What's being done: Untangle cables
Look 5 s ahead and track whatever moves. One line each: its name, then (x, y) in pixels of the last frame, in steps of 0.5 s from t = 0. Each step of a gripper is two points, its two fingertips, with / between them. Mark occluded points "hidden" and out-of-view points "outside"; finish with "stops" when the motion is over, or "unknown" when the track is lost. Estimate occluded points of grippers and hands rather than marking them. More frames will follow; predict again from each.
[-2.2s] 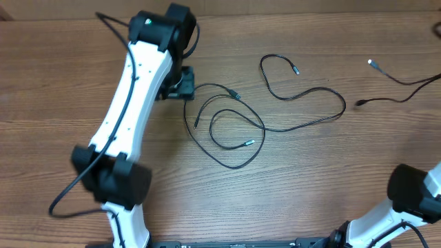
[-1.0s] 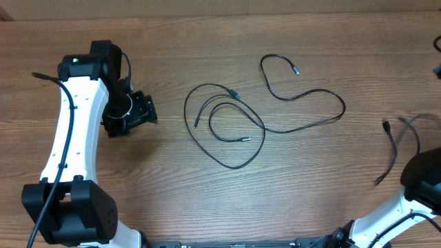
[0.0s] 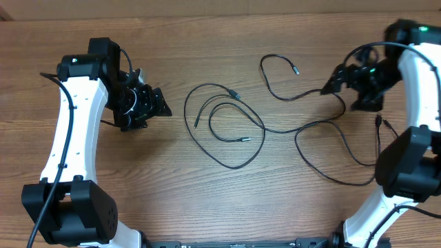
black cable with dark plugs: (349, 150) (349, 150) (349, 150) (346, 147) (368, 134) (408, 114) (424, 105) stops
robot's left gripper: (148, 124)/(171, 113) (148, 125)/(171, 114) (148, 125)/(171, 115) (148, 125)/(171, 115) (148, 125)/(171, 115) (149, 125)/(171, 115) (148, 125)/(171, 115) (126, 131)/(152, 123) (123, 133)/(152, 126) (129, 131)/(158, 126) (131, 129)/(160, 124)
robot's right gripper: (322, 97)/(350, 108) (324, 111)/(358, 123) (323, 127)/(351, 133) (342, 133)/(342, 133) (399, 115)/(399, 115) outside (365, 81)/(395, 99) (326, 115)/(351, 130) (320, 120)/(323, 122) (359, 75)/(359, 75) (400, 49)/(410, 56)

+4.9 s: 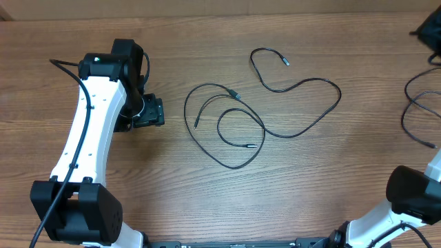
long black cable with silver plugs: (278, 101) (278, 101) (278, 101) (279, 102) (343, 87) (383, 86) (393, 95) stops
short black USB cable: (224, 123) (224, 123) (224, 123) (224, 123) (224, 123) (224, 123) (224, 123) (224, 123) (224, 123) (226, 124) (249, 107)
robot's right gripper: (417, 38)/(425, 43) (351, 81)/(366, 89) (328, 102)/(341, 108) (332, 112)/(332, 112) (410, 52)/(410, 52) outside (365, 50)/(393, 62) (284, 109)/(309, 110) (257, 146)/(279, 144) (268, 151)/(268, 151) (299, 117)/(299, 117)

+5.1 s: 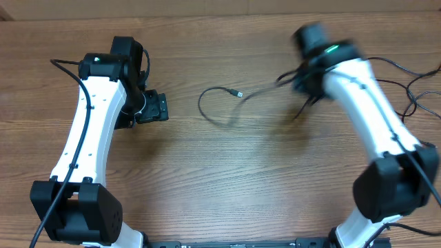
short black USB cable: (256, 101) (355, 80) (362, 94) (368, 107) (372, 116) stops
robot's right gripper: (322, 87)/(322, 87) outside outside (378, 64)/(409, 82) (314, 118)/(341, 125) (309, 139)/(337, 137) (312, 134)/(341, 130) (314, 141)/(340, 136) (322, 141)/(333, 140) (326, 138)/(326, 138) (340, 106)/(340, 106)

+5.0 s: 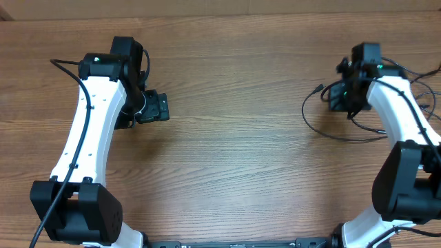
short black USB cable: (373, 116) (373, 116) (373, 116) (373, 116) (373, 116) (373, 116) (385, 110) (399, 106) (405, 105) stops
robot's left gripper: (131, 126)/(164, 119) (131, 126)/(164, 119) (131, 126)/(164, 119) (131, 127)/(164, 120) (131, 128)/(164, 121) (131, 128)/(164, 121) (131, 128)/(164, 121) (131, 128)/(164, 121) (132, 123)/(164, 116) (129, 120)/(164, 117) (124, 140)/(162, 138)
robot's right gripper: (340, 106)/(340, 106) (407, 81)/(408, 81) (342, 78)/(356, 82) (312, 77)/(330, 83) (308, 90)/(324, 96) (315, 96)/(316, 97) (332, 96)/(332, 96) (436, 46)/outside (372, 46)/(395, 63) (311, 76)/(346, 80) (323, 91)/(361, 96)

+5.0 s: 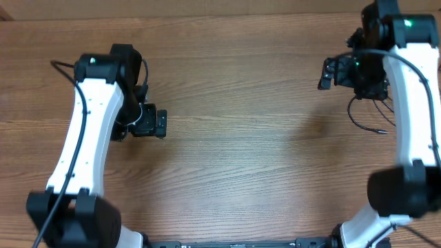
robot's left gripper: (124, 140)/(162, 138) (112, 147)/(153, 145) (107, 153)/(149, 152) (107, 154)/(150, 153) (107, 154)/(150, 153) (107, 155)/(150, 153) (107, 155)/(150, 153) (107, 155)/(150, 153) (107, 155)/(150, 153) (107, 155)/(150, 153) (105, 158)/(146, 155)
robot's right gripper: (323, 91)/(361, 96) (337, 104)/(379, 108) (346, 130)/(391, 135) (345, 131)/(390, 136) (352, 129)/(399, 134) (343, 125)/(387, 126) (333, 130)/(374, 130) (318, 140)/(356, 137) stops

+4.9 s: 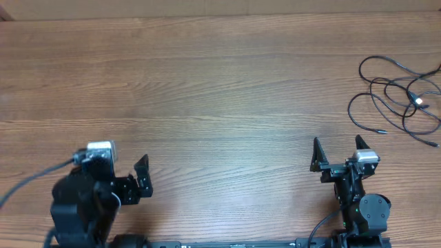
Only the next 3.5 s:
robot's left gripper: (103, 159)/(146, 156) (113, 145)/(152, 145) (97, 140)/(136, 134) (113, 147)/(150, 144) stops

